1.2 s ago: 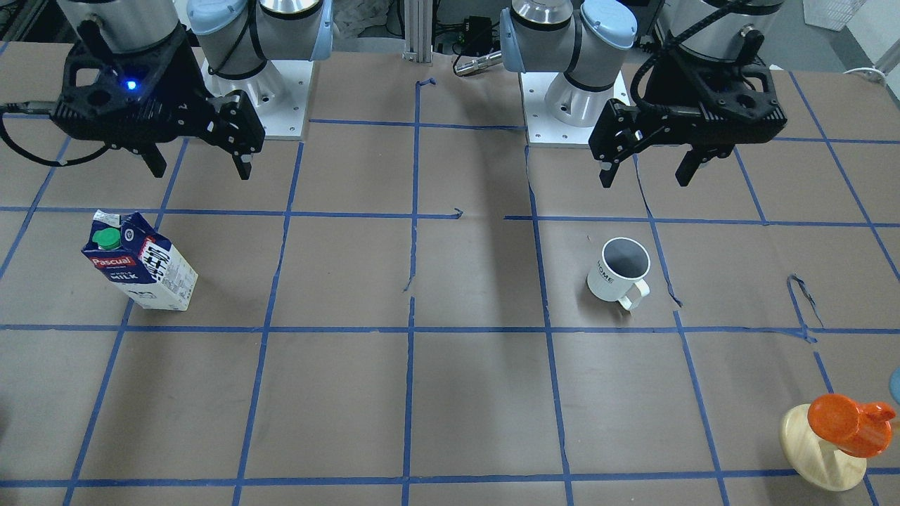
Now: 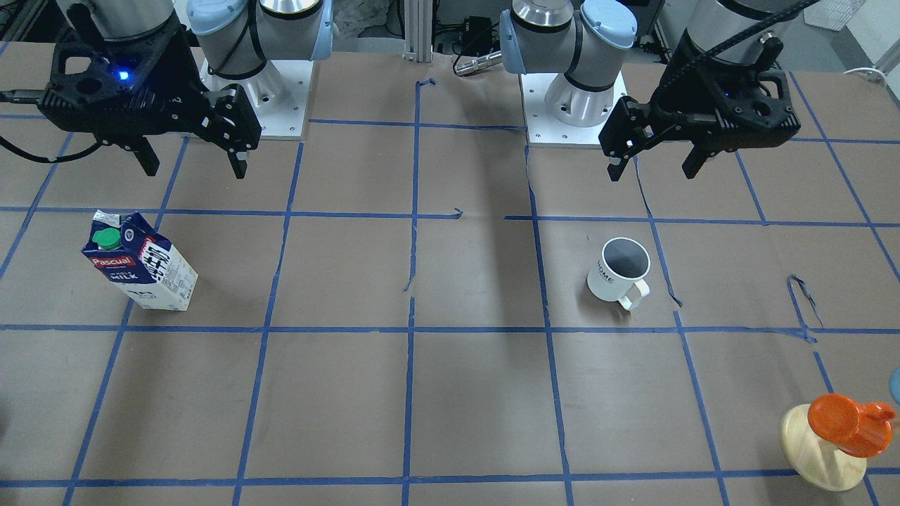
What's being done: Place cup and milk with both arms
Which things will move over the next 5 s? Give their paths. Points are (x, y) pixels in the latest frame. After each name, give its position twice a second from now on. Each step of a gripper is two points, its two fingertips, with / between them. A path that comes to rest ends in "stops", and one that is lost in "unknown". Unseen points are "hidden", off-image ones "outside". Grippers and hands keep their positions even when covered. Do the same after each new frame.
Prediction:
white mug: (619, 273) (619, 273) (619, 273) (619, 273) (619, 273) (619, 273) (619, 273) (569, 265) (514, 256) (460, 246) (418, 229)
robot's left gripper: (684, 173)/(616, 176) (682, 172)/(614, 175) (681, 172)/(613, 175) (695, 189)/(635, 195) (703, 235)/(654, 242) (681, 253)/(636, 258) (653, 257)/(632, 259) (638, 260)/(635, 260) (575, 256)/(572, 257) (476, 226)/(474, 226) (439, 213)/(437, 214)
robot's right gripper: (241, 171)/(160, 168) (248, 177)/(172, 174) stops

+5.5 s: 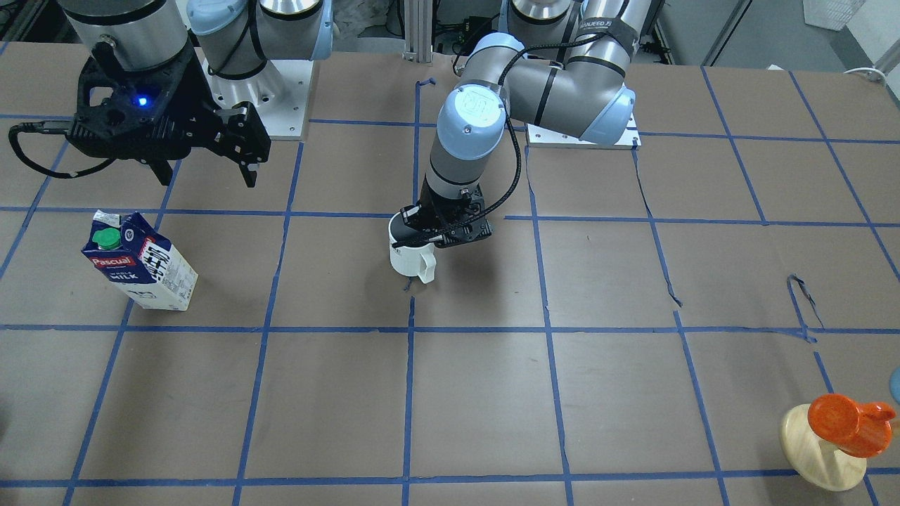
blue and white milk carton: (141, 263) (141, 263) (141, 263) (141, 263) (141, 263) (141, 263) (141, 263) (139, 264) (136, 267) (188, 259) (265, 246)
robot's left gripper: (434, 233)/(431, 233) (456, 233)/(427, 239) (562, 234)/(503, 234) (697, 187)/(625, 182) (683, 175)/(613, 172) stops
robot's right gripper: (251, 180)/(174, 178) (251, 180)/(174, 178) (251, 180)/(175, 178) (248, 187)/(173, 185) (225, 213)/(152, 207) (135, 217)/(65, 215) (137, 222)/(73, 220) (154, 235)/(97, 232) (141, 240)/(114, 238) (185, 239)/(159, 240) (304, 213)/(280, 213)

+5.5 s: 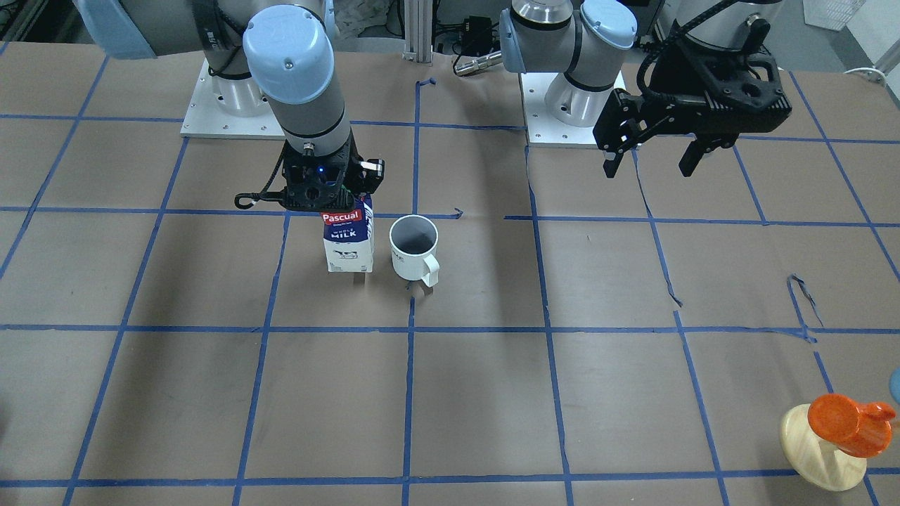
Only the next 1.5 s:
robot's right gripper: (358, 197)/(336, 196) (361, 200)/(340, 199) (372, 200)/(321, 197) (362, 191)/(301, 187)

